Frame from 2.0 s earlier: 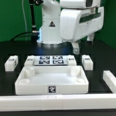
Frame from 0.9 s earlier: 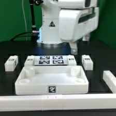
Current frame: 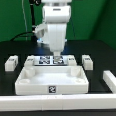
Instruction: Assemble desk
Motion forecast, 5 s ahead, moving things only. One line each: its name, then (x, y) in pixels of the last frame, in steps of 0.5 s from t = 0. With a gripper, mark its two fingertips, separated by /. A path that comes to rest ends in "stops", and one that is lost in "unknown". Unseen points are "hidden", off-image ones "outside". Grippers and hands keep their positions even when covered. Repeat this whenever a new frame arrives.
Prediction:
white square tabletop: (52, 80) (52, 80) (52, 81) (51, 81) (55, 83) (75, 86) stops
gripper: (57, 59)/(57, 53) (53, 72)/(53, 65) (52, 72)/(53, 67) (53, 70)/(53, 69) (55, 71)/(55, 70) (71, 75)/(71, 74) (73, 76)/(72, 73) (74, 79)/(71, 71) (74, 74)/(73, 66) (83, 61)/(90, 56) (88, 58)/(103, 54)

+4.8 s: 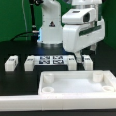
white table leg: (87, 62) (87, 62) (87, 62) (87, 62) (87, 62) (87, 62) (87, 62) (88, 62) (89, 62) (89, 50) (94, 49)
gripper: (82, 61)/(93, 56) (90, 57)/(107, 54) (83, 56)/(101, 54) (82, 57)/(99, 56) (83, 60)/(100, 59) (83, 61)/(100, 60) (83, 64)/(100, 63) (87, 64)/(95, 64) (88, 64)/(95, 64) (88, 49)/(96, 48) (92, 50)/(100, 49)

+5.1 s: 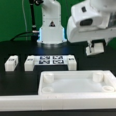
white table leg: (95, 49) (96, 46) (101, 45) (106, 45) (109, 45) (110, 48) (108, 61) (110, 66) (110, 69) (110, 71) (109, 71)
gripper: (93, 47)/(102, 45) (94, 38)/(103, 37) (93, 17)/(104, 15) (97, 21)/(108, 20) (103, 27)/(114, 25) (104, 29)/(115, 28) (103, 43)/(113, 42) (106, 48)/outside (105, 53)/(115, 52) (103, 54)/outside (98, 54)/outside

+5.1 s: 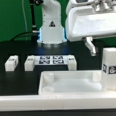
white table leg: (109, 71) (109, 71) (110, 71) (110, 71) (109, 71) (109, 71) (110, 71) (110, 71) (110, 71) (110, 71) (107, 71)
gripper: (98, 54)/outside (98, 53)/outside (101, 61)/outside (104, 62)/outside (104, 62)/outside (105, 61)/(114, 63) (109, 61)/(112, 63) (104, 57)/outside (101, 59)/outside (101, 63)/outside (100, 62)/(112, 62)

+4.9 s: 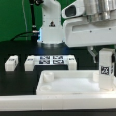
white table leg: (107, 71) (109, 71) (109, 72) (110, 72) (110, 72) (109, 72) (108, 72) (109, 72) (110, 72) stops
gripper: (101, 62)/(113, 62) (104, 61)/(110, 63) (108, 61)/(112, 63) (102, 59)/outside (97, 63)/outside (104, 62)/outside (103, 61)/(114, 62) (106, 60)/(113, 62) (97, 61)/outside (96, 61)/outside (102, 60)/outside

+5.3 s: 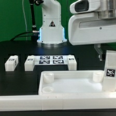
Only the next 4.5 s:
white square tabletop: (76, 85) (76, 85) (76, 86) (76, 86) (76, 86) (76, 85) (74, 83) (71, 81) (68, 81) (66, 80)
white table leg: (110, 73) (110, 73) (109, 73) (109, 73) (109, 73) (109, 73) (106, 72) (101, 72) (98, 72) (94, 71)
gripper: (106, 59)/outside (105, 58)/(114, 60) (107, 58)/(113, 60) (101, 59)/outside (95, 61)/outside (98, 63)/outside (103, 61)/outside (92, 60)/(102, 62) (89, 60)/(100, 63) (86, 59)/(104, 65)

